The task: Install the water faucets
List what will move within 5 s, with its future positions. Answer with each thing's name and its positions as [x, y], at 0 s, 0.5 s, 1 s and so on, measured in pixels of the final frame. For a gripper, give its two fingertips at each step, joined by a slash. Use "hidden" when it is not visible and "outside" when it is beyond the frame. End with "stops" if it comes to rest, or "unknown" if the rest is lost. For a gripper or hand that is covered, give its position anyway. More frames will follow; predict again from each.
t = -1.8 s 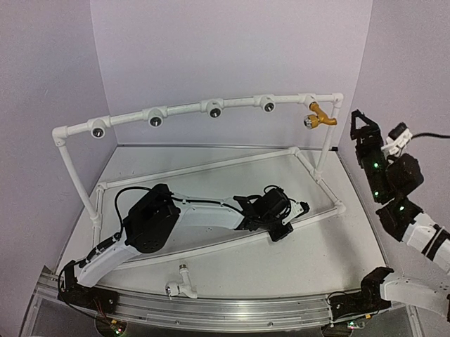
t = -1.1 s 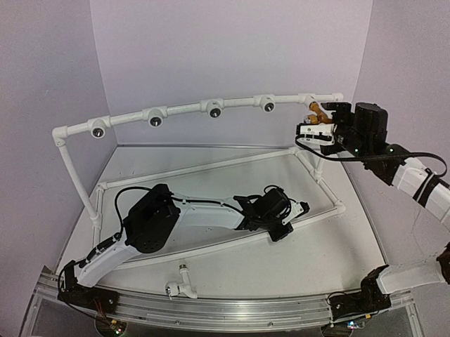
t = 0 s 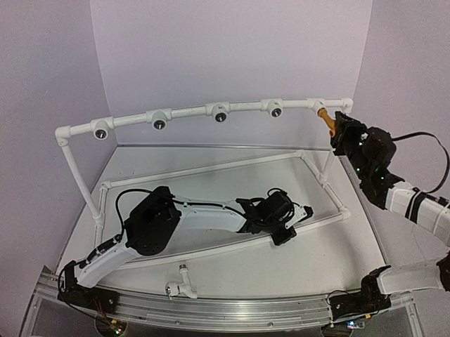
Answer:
orange faucet: [332, 122] [335, 122] [334, 122] [327, 118] [319, 114] [315, 112] [315, 112] hidden [328, 112] stops
left gripper: [285, 242]/[282, 232] [287, 244]/[283, 233] [287, 243]/[283, 233] [284, 239]/[281, 229] [282, 235]/[279, 225] [281, 233]/[278, 223] [281, 233]/[278, 223] [282, 234]/[278, 224] [283, 237]/[280, 226] [284, 237]/[280, 227] [286, 241]/[282, 229]
right gripper: [336, 113]/[333, 133] [341, 120]/[341, 132] [344, 113]/[325, 130] [337, 117]/[324, 128] [330, 121]/[323, 127] [336, 107]/[317, 135] [311, 103]/[307, 123] [315, 101]/[310, 111] [326, 95]/[322, 103] [328, 98]/[324, 104] [346, 121]/[343, 126]

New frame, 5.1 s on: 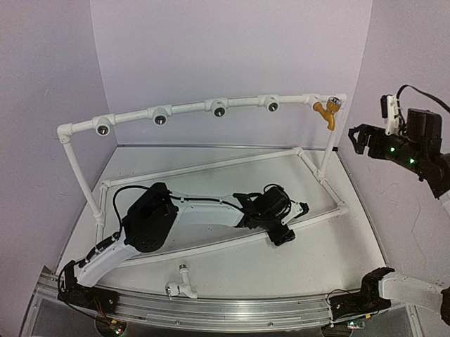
white pipe frame: [209, 172] [209, 172] [209, 172] [209, 172] [215, 175] [225, 178] [227, 178] [226, 178] [226, 178] [227, 171] [229, 162]
orange faucet: [328, 112] [328, 112] [328, 112] [328, 112] [337, 116] [351, 122] [353, 123] [352, 124] [352, 124] [348, 121] [342, 118]
left gripper: [287, 242]/[282, 230] [266, 245]/[262, 233] [239, 222]/[247, 209] [193, 219]/[197, 204] [160, 205]/[158, 191] [150, 193]/[147, 181] [155, 184]/[152, 172] [163, 198]/[162, 186] [182, 229]/[185, 218] [193, 248]/[197, 240] [191, 262]/[200, 259]
right gripper: [352, 128]/[349, 133] [329, 177]/[325, 183] [297, 204]/[294, 213] [295, 191]/[294, 207] [321, 188]/[317, 202] [325, 195]/[321, 208] [299, 208]/[296, 222] [264, 228]/[265, 242] [244, 245]/[251, 258] [228, 246]/[239, 260] [232, 233]/[242, 248]

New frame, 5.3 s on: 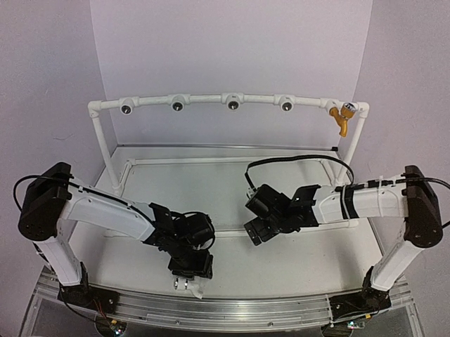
white faucet: [190, 282] [191, 260] [211, 188] [220, 160] [223, 162] [223, 171] [220, 172] [220, 166] [226, 166] [235, 169] [280, 161]
left gripper: [188, 276]/[202, 277] [188, 256]/[200, 256] [216, 177]/[216, 181] [229, 142]/[221, 152] [232, 138]/[217, 155] [220, 149]/[211, 160] [219, 154]/[213, 162] [217, 147]/[210, 156] [212, 144]/[203, 156] [204, 142]/[193, 158] [215, 190]/[202, 199]
right gripper: [246, 227]/[255, 244] [262, 225]/[270, 244] [227, 197]/[232, 207] [217, 180]/[220, 186] [221, 173]/[225, 178] [223, 179]/[227, 184] [209, 176]/[218, 187] [208, 166]/[217, 178] [216, 163]/[224, 174] [227, 163]/[233, 172] [271, 156]/[277, 163]

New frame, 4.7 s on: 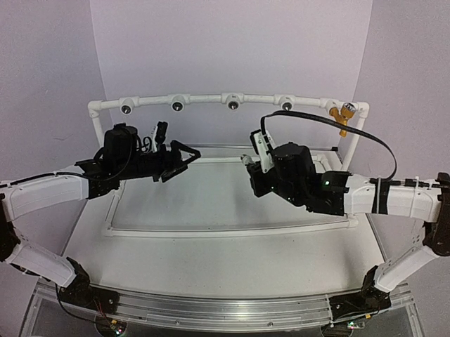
white pipe frame: [229, 162] [229, 162] [229, 162] [229, 162] [229, 162] [230, 162] [231, 161] [231, 161] [231, 161] [228, 164] [219, 171]
white faucet: [255, 172] [296, 154] hidden [298, 124] [298, 121] [295, 121] [295, 120] [295, 122] [296, 124] [298, 128] [297, 137]
left gripper: [200, 154]/[188, 167] [225, 214]/[211, 220] [235, 236]/[222, 238] [234, 238]/[224, 236] [234, 237]/[225, 231] [235, 236]/[226, 230] [238, 235]/[228, 229] [240, 235]/[228, 230] [251, 238]/[236, 237] [257, 236]/[244, 231] [251, 244]/[238, 239]
right gripper: [247, 166]/[252, 175] [286, 150]/[293, 156] [307, 144]/[301, 152] [300, 115]/[290, 127] [298, 110]/[290, 123] [296, 111]/[287, 123] [297, 111]/[288, 122] [297, 113]/[288, 124] [298, 115]/[289, 127] [300, 119]/[290, 130] [299, 129]/[290, 139]

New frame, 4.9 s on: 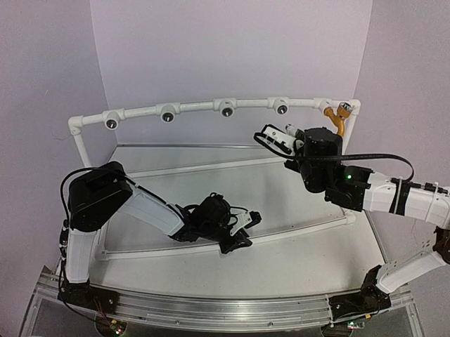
orange faucet: [338, 118] [338, 118] [338, 118] [337, 116] [336, 115] [336, 115] [335, 114] [335, 113] [334, 112] stops
white faucet: [298, 139] [295, 130] [293, 125] [290, 123] [289, 121] [288, 120] [287, 119] hidden hidden hidden [285, 117]
right gripper: [300, 131]/[290, 141] [296, 121]/[287, 132] [294, 115]/[285, 126] [292, 112]/[283, 123] [291, 111]/[282, 122] [290, 111]/[281, 121] [290, 110]/[280, 119] [289, 110]/[279, 118] [288, 109]/[278, 117] [288, 109]/[278, 116] [287, 108]/[277, 113]

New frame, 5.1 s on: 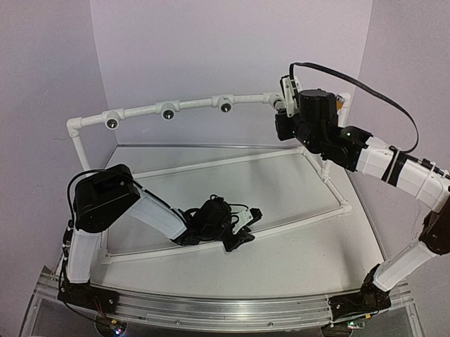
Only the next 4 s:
orange faucet: [331, 110] hidden hidden hidden hidden hidden [326, 107] [325, 106] [323, 105]

